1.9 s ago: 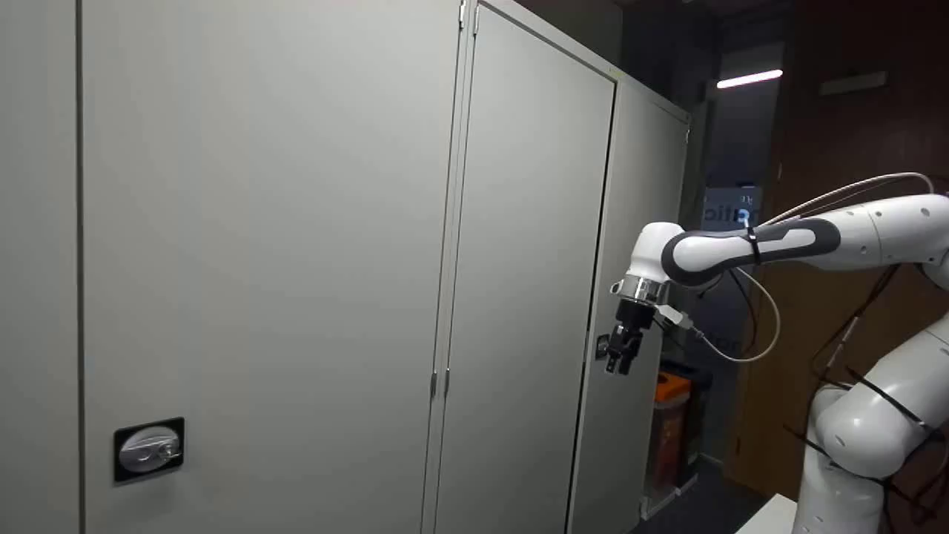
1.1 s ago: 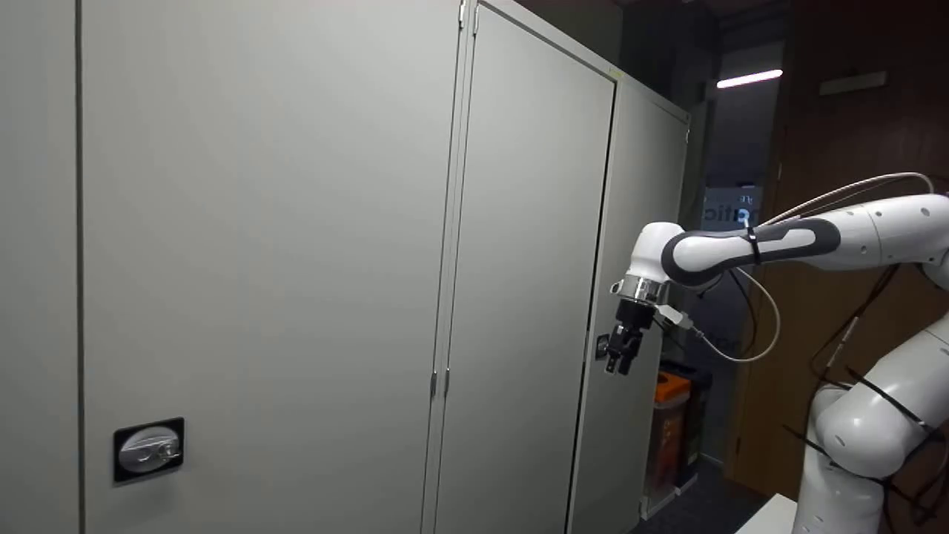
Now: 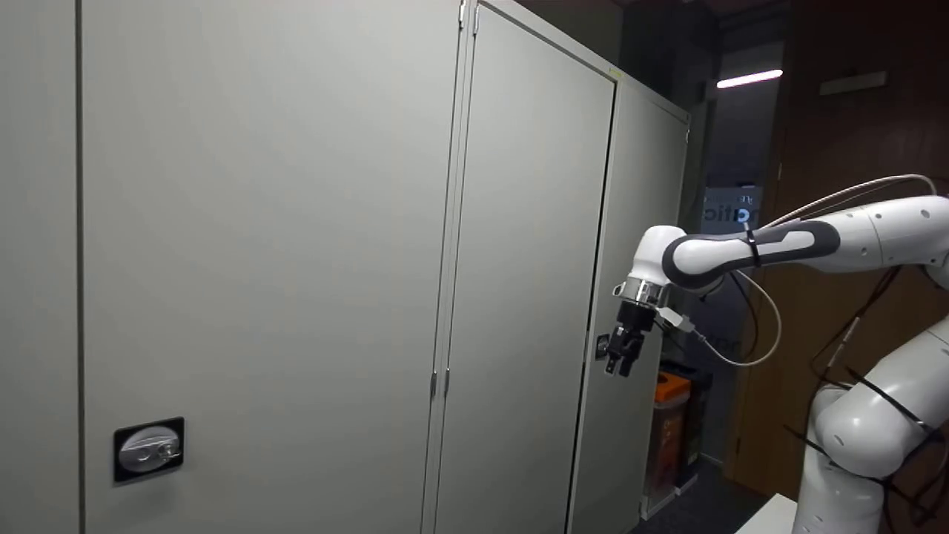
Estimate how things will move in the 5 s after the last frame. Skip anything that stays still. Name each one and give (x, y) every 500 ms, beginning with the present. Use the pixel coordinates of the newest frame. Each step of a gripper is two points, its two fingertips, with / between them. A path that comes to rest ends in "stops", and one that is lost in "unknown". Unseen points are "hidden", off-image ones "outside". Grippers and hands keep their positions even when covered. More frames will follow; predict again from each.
gripper: (621, 376)/(608, 376) (638, 384)/(622, 379) (660, 373)/(640, 363) (678, 356)/(656, 343) (701, 351)/(676, 336) (710, 334)/(687, 317) (710, 331)/(686, 314) (710, 331)/(686, 314) (715, 335)/(691, 318) (721, 337)/(698, 318) (705, 330)/(686, 309)

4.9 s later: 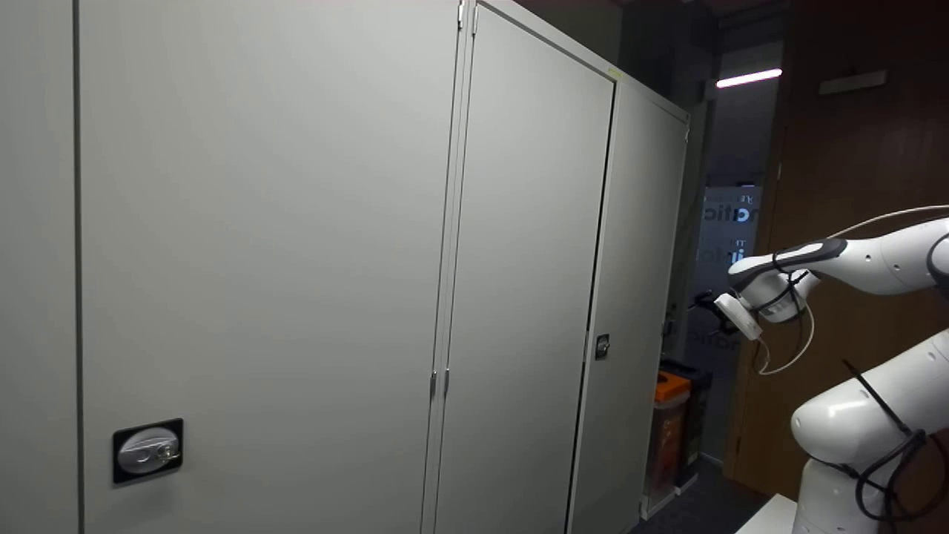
gripper: (708, 331)/(688, 310) (692, 326)/(676, 304) (686, 327)/(672, 305) (684, 332)/(672, 311) (686, 333)/(675, 312) (684, 330)/(675, 309) (677, 329)/(668, 308) (669, 330)/(662, 308) (663, 333)/(658, 310) (662, 337)/(658, 313) (659, 343)/(655, 320)

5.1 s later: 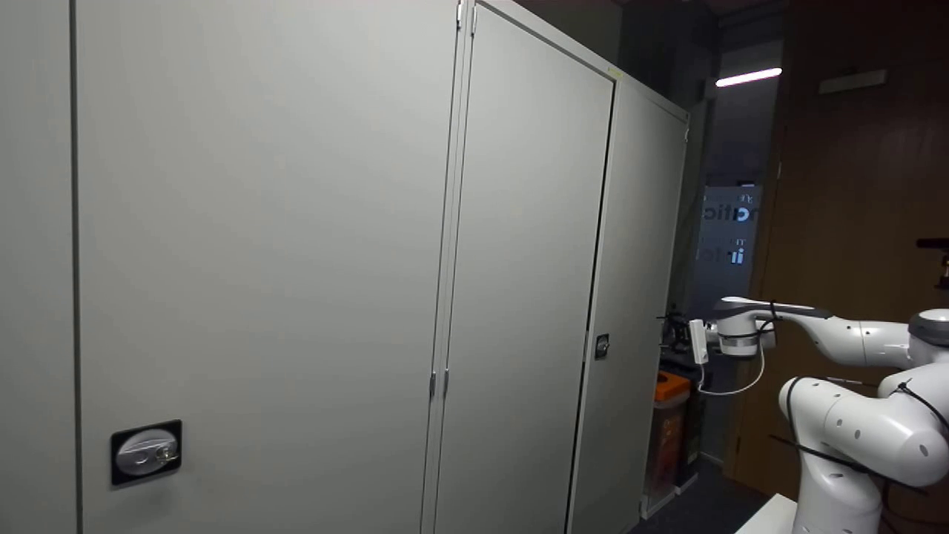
gripper: (658, 344)/(655, 320) (654, 349)/(650, 326) (648, 350)/(644, 327) (648, 350)/(644, 327) (644, 348)/(640, 325) (628, 349)/(624, 327) (625, 354)/(622, 332) (622, 356)/(620, 334) (623, 349)/(621, 327) stops

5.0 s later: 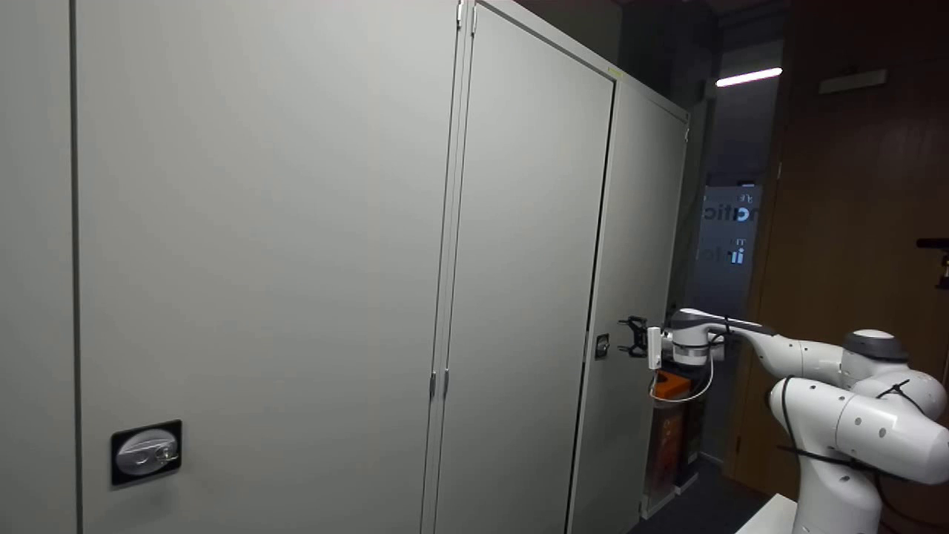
gripper: (618, 346)/(617, 324) (618, 348)/(616, 325) (617, 348)/(616, 325) (612, 351)/(611, 328) (612, 356)/(610, 333) (612, 358)/(611, 336) (615, 360)/(613, 338) (612, 358)/(611, 339) (610, 358)/(608, 338) stops

